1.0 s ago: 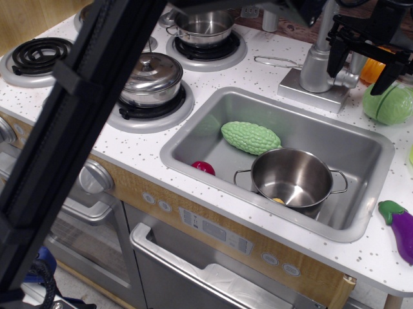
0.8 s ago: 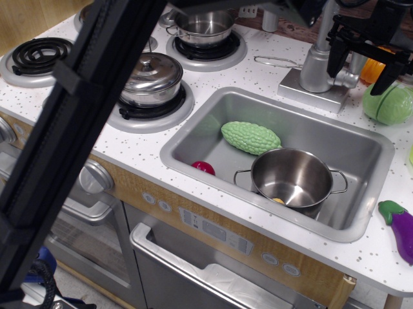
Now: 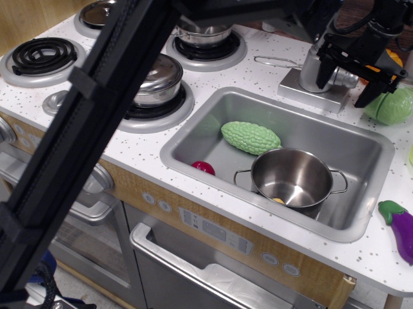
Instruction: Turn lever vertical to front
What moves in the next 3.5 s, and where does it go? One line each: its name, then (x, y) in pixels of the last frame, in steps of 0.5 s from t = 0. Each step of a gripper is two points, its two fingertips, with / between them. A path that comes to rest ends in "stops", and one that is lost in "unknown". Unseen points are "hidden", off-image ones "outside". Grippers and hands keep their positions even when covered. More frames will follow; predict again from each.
silver faucet lever: (356, 64) (356, 64) (356, 64) (356, 64) (354, 67) (352, 73) (350, 80) (344, 92)
black robot gripper: (320, 88)/(357, 107) (329, 67)/(366, 86) (339, 53)/(375, 73) (344, 59)/(367, 70) (342, 64)/(365, 75) (336, 77)/(359, 86) (333, 91)/(356, 98) (327, 110)/(350, 117)

